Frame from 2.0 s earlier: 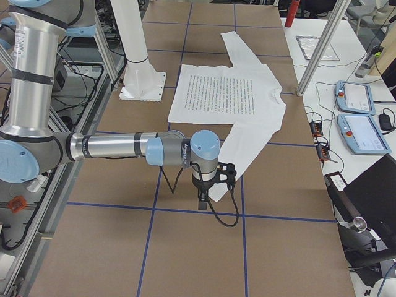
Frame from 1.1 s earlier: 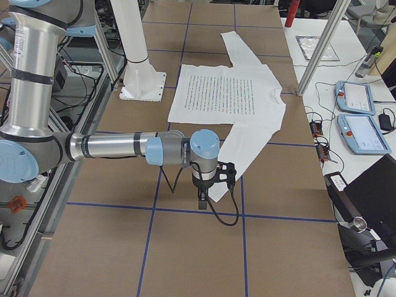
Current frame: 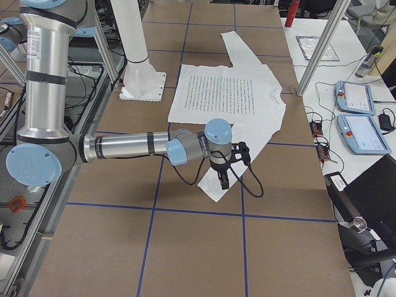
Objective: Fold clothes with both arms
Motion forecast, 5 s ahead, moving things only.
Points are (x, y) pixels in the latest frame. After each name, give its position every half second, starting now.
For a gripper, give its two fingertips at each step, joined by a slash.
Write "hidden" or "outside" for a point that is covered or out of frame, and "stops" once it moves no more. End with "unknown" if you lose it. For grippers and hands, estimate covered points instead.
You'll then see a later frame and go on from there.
white long-sleeve shirt with printed text: (233, 103) (233, 103) (233, 103) (233, 103) (233, 103) (233, 103) (234, 102) (234, 101) (234, 99) (234, 95) (233, 93)
robot's right gripper: (219, 168)/(224, 187) (215, 165)/(218, 184) (210, 167)/(209, 184) (207, 174)/(206, 188) (204, 178)/(203, 191) (203, 183)/(203, 189) (205, 180)/(205, 180) (223, 152)/(223, 153) (248, 115)/(248, 115) (260, 80)/(260, 80) (263, 57)/(263, 57)

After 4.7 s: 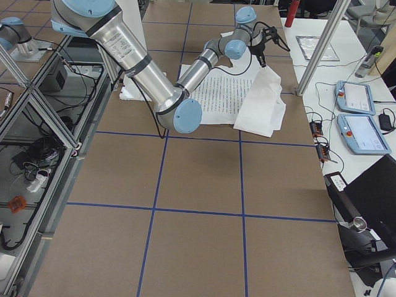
robot's left gripper: outside outside outside outside outside outside outside/(229, 5) (229, 12)/(226, 17) (222, 24)/(220, 29) (220, 32)/(218, 36) (223, 34)/(222, 37)
robot's right gripper: (264, 67)/(264, 67) (258, 55)/(258, 55) (248, 59)/(248, 59) (239, 57)/(239, 57) (235, 57)/(235, 59) (235, 56)/(237, 64) (244, 65)/(245, 74) (246, 87)/(250, 98) (242, 105)/(249, 118) stops

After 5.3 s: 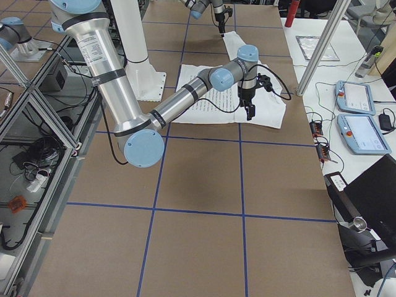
robot's left gripper: (224, 34)/(223, 38) (223, 35)/(222, 37) (224, 36)/(224, 36) (228, 36)/(228, 36) (236, 38)/(236, 38) (245, 43)/(245, 43) (250, 49)/(250, 49) (236, 70)/(237, 69) (225, 83)/(225, 83) (222, 81)/(223, 83) (223, 62)/(222, 65)
robot's right gripper: (242, 107)/(249, 120) (242, 107)/(248, 119) (242, 107)/(248, 119) (242, 106)/(249, 119) (242, 106)/(249, 119) (242, 106)/(249, 119) (242, 106)/(249, 119) (242, 106)/(249, 118) (242, 107)/(249, 119) (242, 104)/(247, 116) (241, 93)/(244, 104)

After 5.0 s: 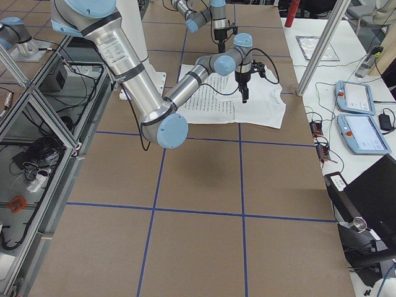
robot's left gripper: (223, 61)/(222, 64) (229, 42)/(226, 46) stops
robot's right gripper: (241, 92)/(244, 104) (241, 83)/(243, 92) (239, 84)/(241, 91) (243, 89)/(244, 96) (243, 92)/(245, 98) (244, 94)/(246, 99) (244, 95)/(246, 101) (243, 97)/(246, 102) (244, 101)/(249, 104) (248, 106)/(255, 108) (245, 95)/(250, 99)

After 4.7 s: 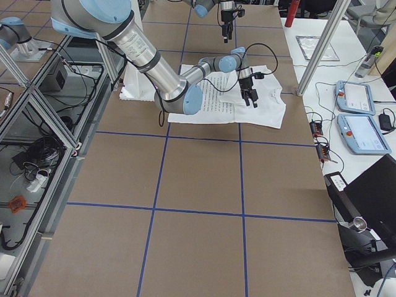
robot's right gripper: (249, 102)/(255, 104) (240, 92)/(244, 97) (235, 89)/(238, 94) (235, 91)/(237, 95) (236, 92)/(238, 95) (236, 91)/(238, 95) (236, 92)/(237, 95) (236, 93)/(236, 93) (236, 93)/(236, 94) (238, 103)/(238, 103) (238, 109)/(238, 109)

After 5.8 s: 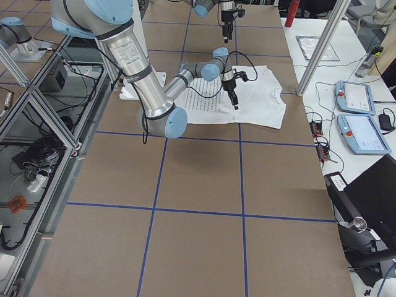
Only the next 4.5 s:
robot's left gripper: (230, 41)/(226, 44) (224, 42)/(220, 46) (205, 49)/(203, 54) (192, 58)/(190, 63) (188, 64)/(186, 67) (186, 65)/(185, 68) stops
robot's right gripper: (234, 106)/(237, 110) (218, 99)/(220, 108) (198, 103)/(197, 114) (192, 104)/(191, 115) (191, 104)/(191, 115) (191, 104)/(191, 115) (190, 105)/(190, 117) (186, 108)/(185, 119) (179, 111)/(177, 121) (173, 112)/(172, 121)

